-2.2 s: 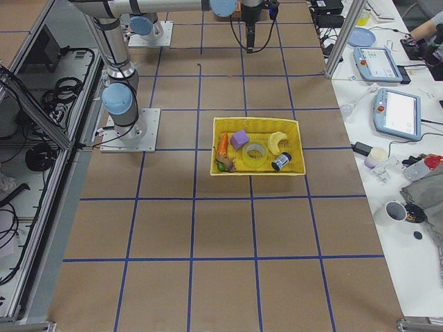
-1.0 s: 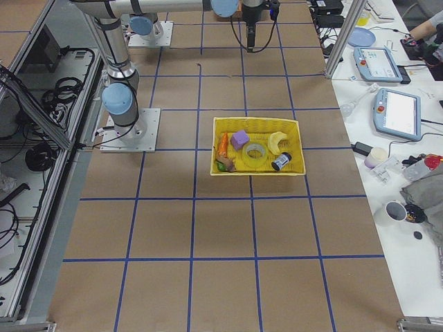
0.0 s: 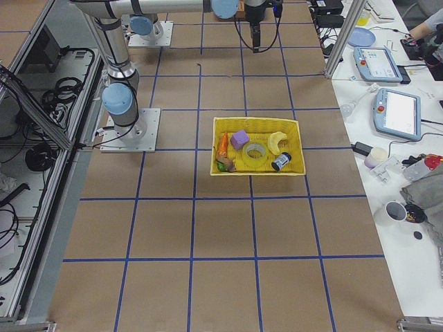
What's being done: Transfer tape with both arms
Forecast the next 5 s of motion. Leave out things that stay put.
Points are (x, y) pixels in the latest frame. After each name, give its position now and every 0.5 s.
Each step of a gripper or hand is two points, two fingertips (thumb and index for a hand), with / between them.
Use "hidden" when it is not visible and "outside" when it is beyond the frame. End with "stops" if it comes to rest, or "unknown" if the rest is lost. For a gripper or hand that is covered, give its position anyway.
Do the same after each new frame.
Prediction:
yellow tape roll: (254, 154) (254, 154) (254, 154) (254, 154) (254, 154) (254, 154) (254, 154) (254, 154) (254, 154) (259, 129) (264, 103)
robot's right gripper: (254, 39)/(256, 52) (254, 45)/(256, 59) (254, 46)/(255, 60) (255, 48)/(257, 62) (257, 68)/(263, 83) (258, 115)/(269, 131) (256, 146)/(266, 161) (255, 155)/(262, 165) (258, 160)/(261, 164) (271, 150)/(273, 154) (281, 113)/(283, 116)

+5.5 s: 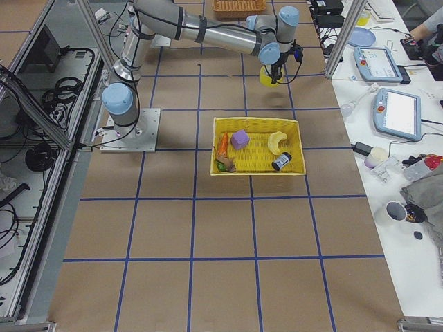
yellow tape roll: (270, 76) (259, 69) (259, 70) stops
person's hand: (410, 37)/(406, 39) (410, 37)/(406, 39) (410, 35)/(406, 36) (410, 32)/(406, 32) (410, 31)/(406, 30) outside outside outside (417, 45)/(415, 46) stops
robot's left gripper: outside outside outside outside outside outside outside/(250, 6) (260, 20)/(262, 27) (261, 39)/(263, 46) (258, 54)/(260, 61) (256, 61)/(259, 67)
robot's right gripper: (273, 80)/(273, 83) (260, 72)/(260, 74) (262, 72)/(263, 75) (261, 73)/(262, 79) (266, 61)/(267, 72) (266, 51)/(268, 63) (252, 45)/(254, 59) (246, 43)/(248, 56) stops

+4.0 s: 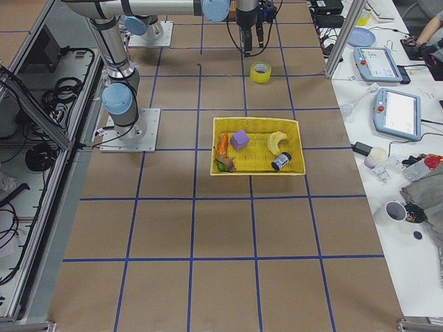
yellow tape roll: (260, 73) (260, 73) (260, 73) (260, 68) (260, 62) hidden hidden hidden hidden hidden hidden
robot's left gripper: (261, 39)/(263, 46) (258, 54)/(260, 61) (256, 61)/(259, 67) (258, 63)/(259, 65) (264, 43)/(264, 45) (264, 4)/(264, 5) outside outside outside outside outside

